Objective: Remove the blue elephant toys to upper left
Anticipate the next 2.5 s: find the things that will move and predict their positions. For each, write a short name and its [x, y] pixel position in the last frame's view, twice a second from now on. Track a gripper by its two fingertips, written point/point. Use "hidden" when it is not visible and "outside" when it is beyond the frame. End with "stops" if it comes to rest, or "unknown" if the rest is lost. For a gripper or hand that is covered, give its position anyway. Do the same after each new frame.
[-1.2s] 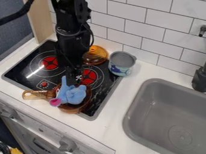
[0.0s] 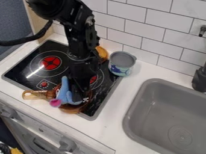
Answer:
blue plush elephant: [69, 95] [67, 91] [59, 73] [49, 49] [55, 47] [52, 47]
black robot gripper: [77, 102]/[83, 92] [74, 94]/[78, 88] [63, 70]/[67, 65] [54, 46]/[58, 42] [61, 45]/[64, 41] [58, 45]/[61, 41]

